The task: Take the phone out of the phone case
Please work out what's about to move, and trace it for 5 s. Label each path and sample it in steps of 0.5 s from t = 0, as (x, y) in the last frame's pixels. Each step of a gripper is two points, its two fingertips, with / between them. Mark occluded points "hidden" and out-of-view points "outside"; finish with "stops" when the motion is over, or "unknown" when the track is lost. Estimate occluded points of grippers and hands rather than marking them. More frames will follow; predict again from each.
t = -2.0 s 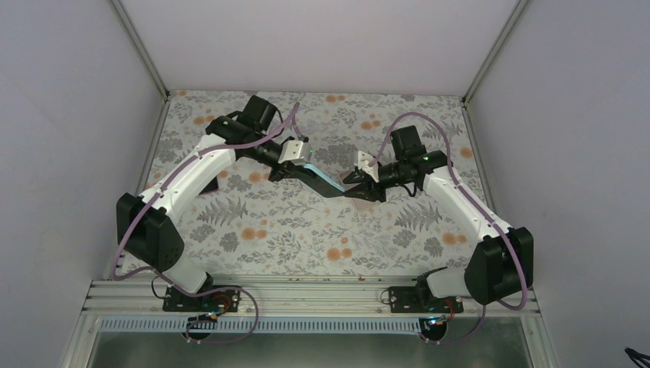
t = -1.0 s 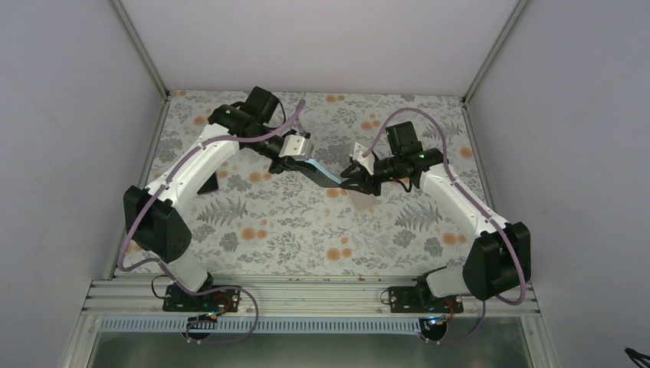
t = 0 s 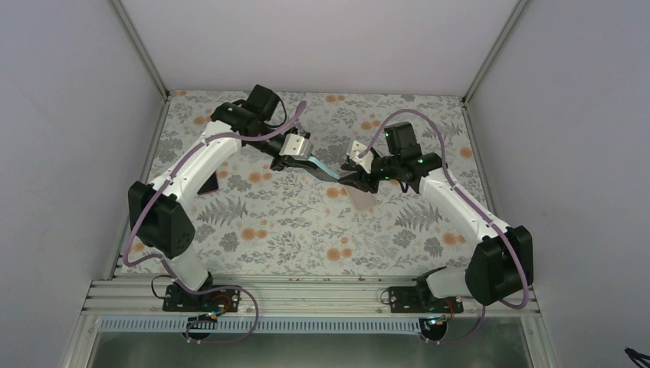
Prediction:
black smartphone: (318, 169) (321, 173) (321, 173) (318, 174) (314, 164) (303, 158) (290, 147) (291, 142) (296, 143) stops
light blue phone case: (319, 168) (322, 172) (322, 172) (319, 173) (315, 163) (304, 157) (291, 147) (292, 141) stops
robot's left gripper: (318, 167)/(317, 170) (320, 170)/(319, 173) (321, 171)/(319, 175) (322, 171)/(321, 174) (322, 159)/(320, 162) (309, 149)/(308, 152) (292, 135)/(291, 138) (293, 129)/(292, 132) (299, 132)/(298, 135) stops
robot's right gripper: (341, 179)/(344, 166) (343, 176)/(347, 163) (344, 174)/(349, 162) (335, 185)/(340, 171) (329, 173)/(335, 160) (316, 133)/(326, 116) (322, 161)/(329, 140) (327, 163)/(333, 145) (322, 159)/(326, 142) (319, 162)/(322, 146) (317, 161)/(321, 145)

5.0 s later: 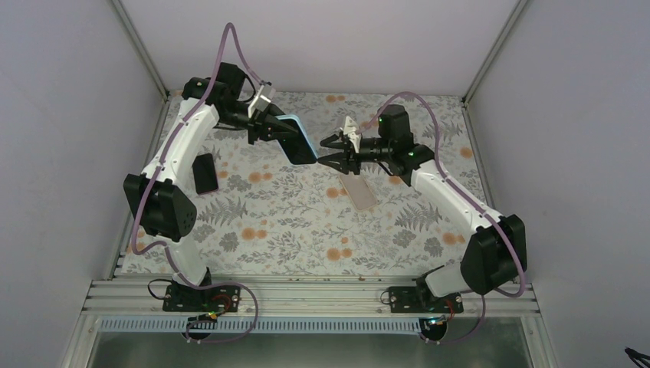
black smartphone: (297, 139) (294, 136) (294, 133) (293, 129) (292, 132) (296, 127) (326, 108) (333, 83) stops
light blue phone case: (297, 139) (295, 135) (295, 132) (294, 128) (293, 131) (296, 126) (326, 108) (333, 83) stops
robot's left gripper: (299, 129)/(298, 132) (300, 127)/(299, 130) (301, 124)/(300, 127) (301, 122)/(301, 125) (299, 121)/(297, 124) (299, 101)/(291, 126) (295, 79)/(310, 118) (318, 82)/(338, 114) (326, 90)/(345, 119) (325, 84)/(346, 111) (322, 83)/(344, 109)
robot's right gripper: (317, 161)/(321, 145) (315, 154)/(320, 140) (313, 147)/(319, 133) (304, 142)/(312, 126) (299, 144)/(304, 127) (302, 142)/(302, 140) (340, 120)/(341, 119) (339, 94)/(340, 94) stops

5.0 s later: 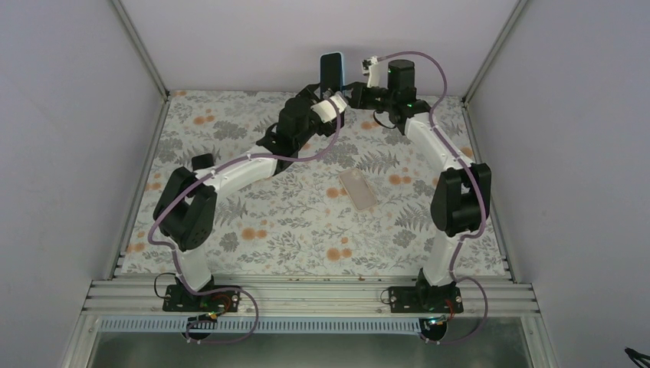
black smartphone: (331, 78) (331, 76) (331, 76) (331, 77) (331, 76) (334, 74) (336, 72) (339, 70) (326, 68) (298, 65) (277, 115)
light blue phone case: (332, 78) (332, 76) (331, 76) (332, 77) (332, 76) (335, 74) (338, 73) (342, 72) (354, 77) (370, 88) (394, 132)
robot's left gripper: (322, 84)/(343, 110) (320, 85)/(341, 110) (328, 88)/(348, 115) (325, 79)/(346, 106) (322, 78)/(343, 104) (321, 75)/(338, 96) (321, 77)/(334, 92) (322, 79)/(331, 89) (331, 83)/(333, 84) (299, 84)/(300, 85) (274, 130)/(275, 132)
robot's right gripper: (336, 92)/(337, 92) (336, 90)/(337, 90) (336, 91)/(337, 91) (336, 91)/(337, 91) (336, 91)/(337, 91) (335, 86)/(336, 86) (335, 87)/(336, 87) (336, 86)/(337, 87) (340, 87)/(341, 87) (368, 100)/(369, 100) (396, 136)/(397, 135)

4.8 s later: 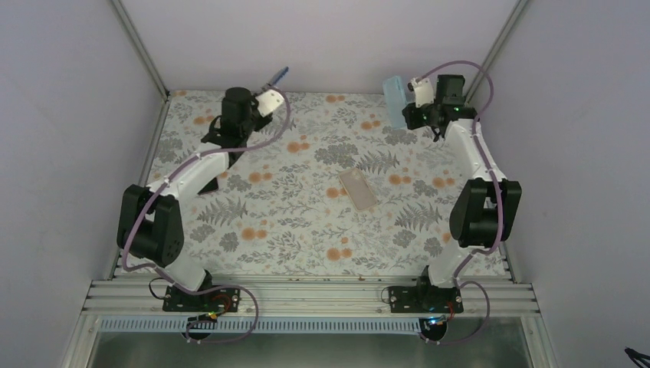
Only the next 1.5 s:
black smartphone: (274, 80) (283, 181) (285, 191) (285, 191)
light blue phone case: (395, 102) (393, 192) (396, 204) (396, 204)
robot's left gripper: (262, 95)/(264, 96) (277, 184)/(277, 185) (302, 203)/(296, 235) (257, 124)/(274, 154)
robot's right gripper: (403, 113)/(405, 112) (402, 197)/(403, 197) (410, 190)/(434, 182) (415, 154)/(445, 141)

